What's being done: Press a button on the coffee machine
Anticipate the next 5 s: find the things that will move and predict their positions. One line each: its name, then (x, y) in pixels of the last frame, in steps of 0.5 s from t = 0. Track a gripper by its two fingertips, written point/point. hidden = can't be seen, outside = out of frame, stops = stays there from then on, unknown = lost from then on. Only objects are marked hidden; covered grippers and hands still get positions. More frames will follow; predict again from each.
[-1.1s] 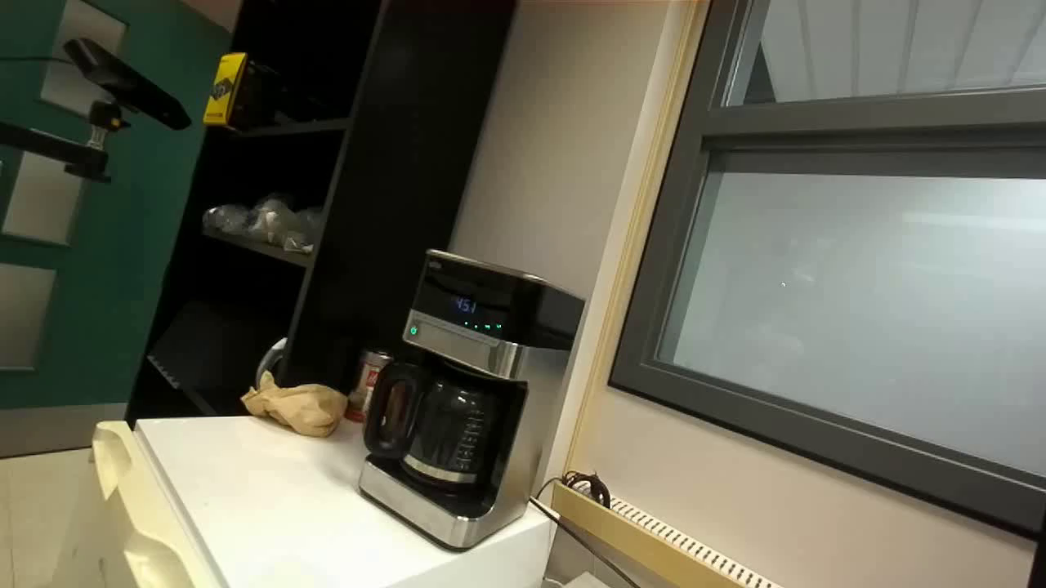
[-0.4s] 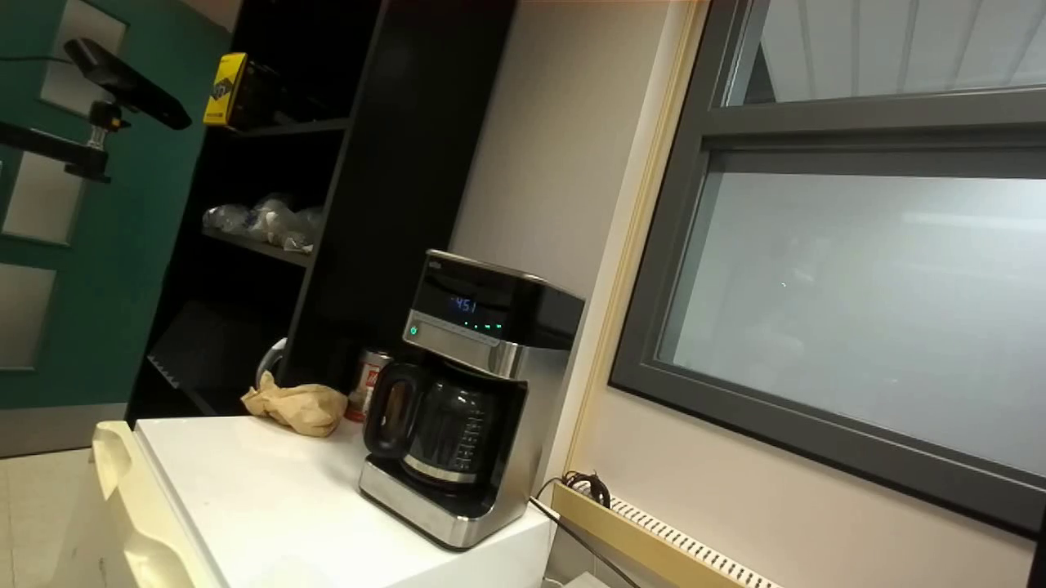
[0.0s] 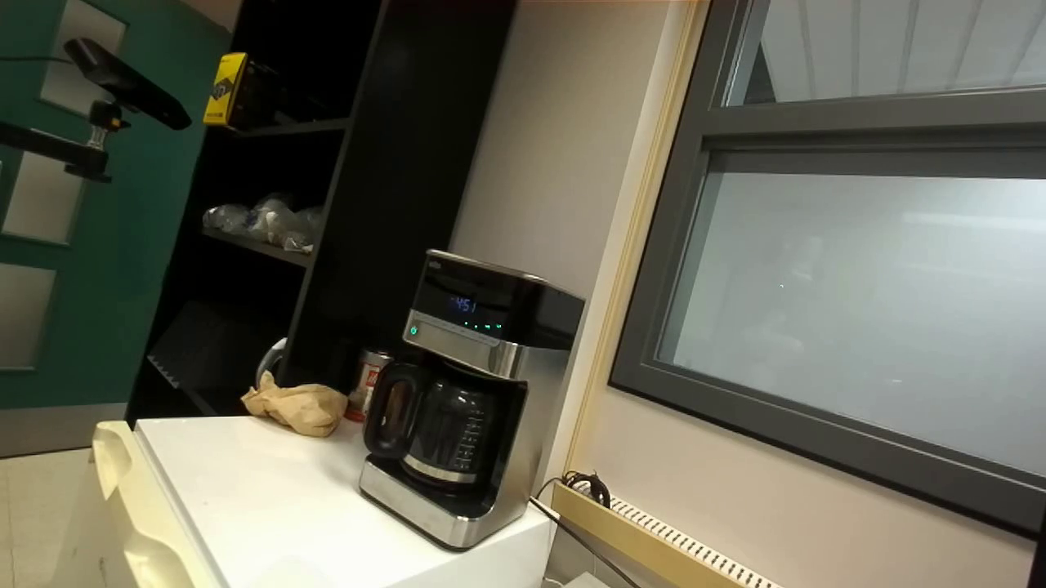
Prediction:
gripper: outside (395, 41)/(263, 40) (486, 176)/(369, 185) (482, 272)/(432, 280) (478, 299)/(477, 299) (476, 302)/(475, 302) (466, 309)/(465, 310) (457, 330)/(456, 330) (460, 336)/(459, 336) stops

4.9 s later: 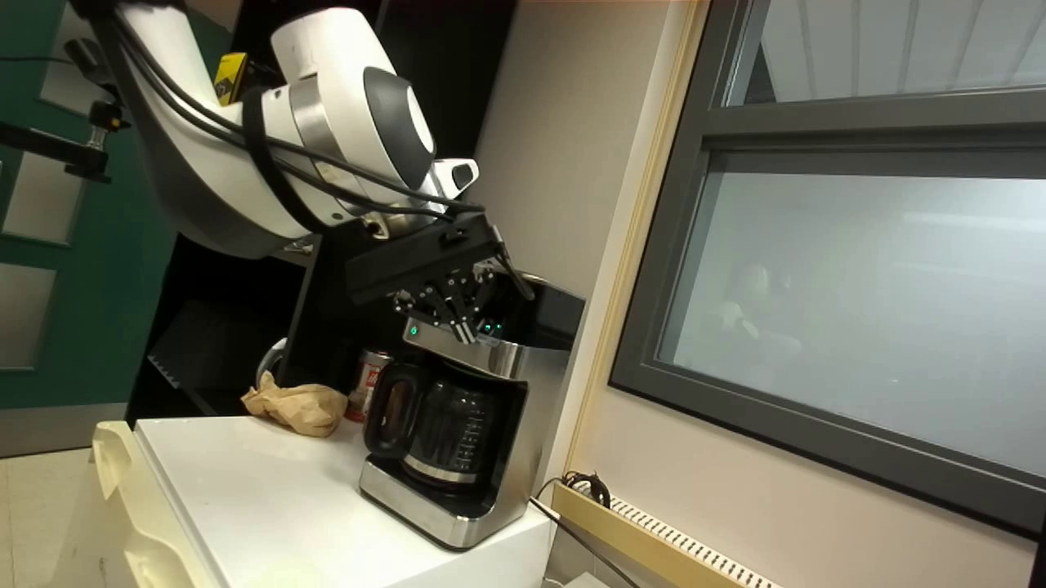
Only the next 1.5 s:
gripper: (468, 338)/(467, 339) (467, 339)/(466, 339) (452, 342)/(451, 342) (432, 325)/(431, 326)

